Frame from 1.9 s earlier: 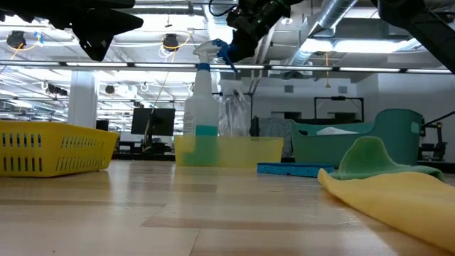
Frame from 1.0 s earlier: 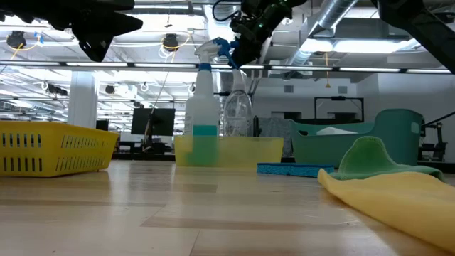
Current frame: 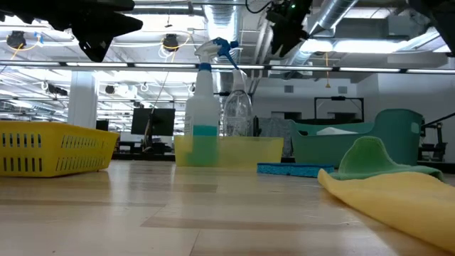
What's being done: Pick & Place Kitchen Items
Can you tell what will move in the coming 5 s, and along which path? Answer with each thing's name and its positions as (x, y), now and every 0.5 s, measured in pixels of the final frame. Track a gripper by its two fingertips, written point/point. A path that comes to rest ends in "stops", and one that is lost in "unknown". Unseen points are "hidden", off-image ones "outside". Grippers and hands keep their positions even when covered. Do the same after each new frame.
robot's right gripper: (272, 54)/(280, 57) (286, 51)/(293, 54) (316, 63)/(323, 67) (317, 69)/(323, 81) (295, 101)/(302, 111) (297, 127)/(306, 134) (293, 135)/(305, 142) (294, 152)/(306, 157) (298, 158)/(309, 162) (297, 162)/(309, 167) (302, 164)/(305, 165)

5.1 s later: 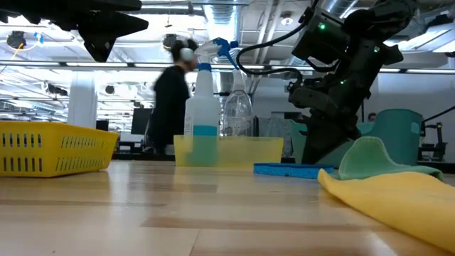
blue sponge: (293, 171) (277, 156) (258, 96) (241, 28) (242, 6) hidden hidden (234, 10) (246, 38) (217, 10) (222, 3)
robot's left gripper: (152, 24)/(147, 8) (152, 25)/(147, 7) (153, 19)/(148, 2) (165, 28)/(163, 12) (187, 14)/outside outside outside (202, 2)/outside (208, 56)/(209, 28) (206, 61)/(207, 32) (207, 25)/outside
robot's right gripper: (303, 164)/(304, 165) (288, 148)/(288, 148) (276, 86)/(276, 86) (256, 25)/(256, 25) outside outside outside outside (268, 20)/(268, 20) outside outside

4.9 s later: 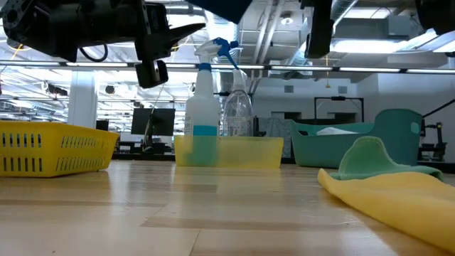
blue sponge: (222, 3) (220, 2) (214, 3) (209, 5) (209, 18) (196, 46) (154, 46) (149, 51) hidden hidden hidden
robot's left gripper: (207, 25)/outside (208, 21)/outside (207, 15)/outside (207, 9)/outside (207, 19)/(207, 18) (196, 49)/(196, 48) (151, 47)/(151, 46) (140, 58)/(139, 58) (142, 30)/(141, 30) (115, 10)/(114, 9) outside

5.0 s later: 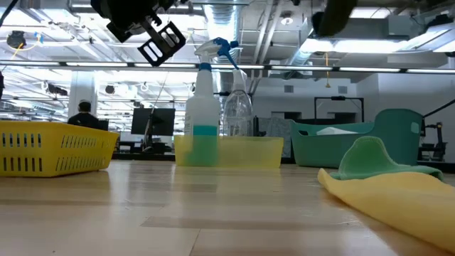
blue sponge: hidden hidden hidden hidden hidden (147, 20) (193, 51) (159, 77) (84, 65) (73, 85) (61, 104)
robot's left gripper: outside outside outside outside outside (180, 0)/outside outside outside outside outside outside
robot's right gripper: outside outside outside outside outside (205, 1)/(205, 1) (224, 42)/(224, 42) (178, 68)/(178, 68) (116, 54)/(116, 54) (101, 74)/(101, 74) (92, 93)/(92, 93)

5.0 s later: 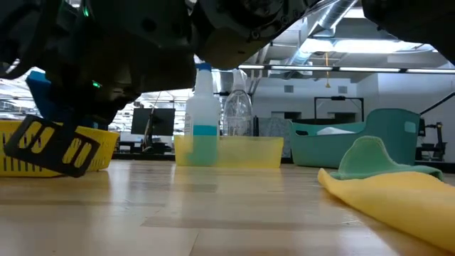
blue sponge: (61, 104) (70, 105) (70, 109) (66, 108) (51, 106) (51, 102) (43, 105) (40, 111) (39, 113) (38, 115) (37, 118)
robot's right gripper: (92, 93)/(92, 93) (102, 98)/(102, 98) (97, 97)/(97, 97) (95, 100)/(99, 96) (78, 98)/(84, 91) (71, 87)/(78, 80) (59, 91)/(67, 84) (61, 100)/(84, 82) (52, 100)/(81, 78) (40, 98)/(70, 76) (29, 91)/(61, 70)

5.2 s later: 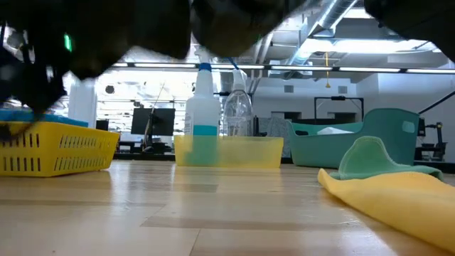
robot's left gripper: outside outside outside outside outside outside (122, 4)/outside (127, 25)/(121, 18) (120, 27)/(112, 20) (117, 32)/(111, 26) (116, 43)/(109, 37)
robot's right gripper: (28, 71)/(62, 51) (110, 90)/(127, 71) (208, 97)/(212, 81) (268, 79)/(273, 79) (316, 50)/(314, 61) (334, 46)/(328, 60) (337, 55)/(330, 70) (329, 63)/(322, 76) (327, 70)/(320, 81) stops

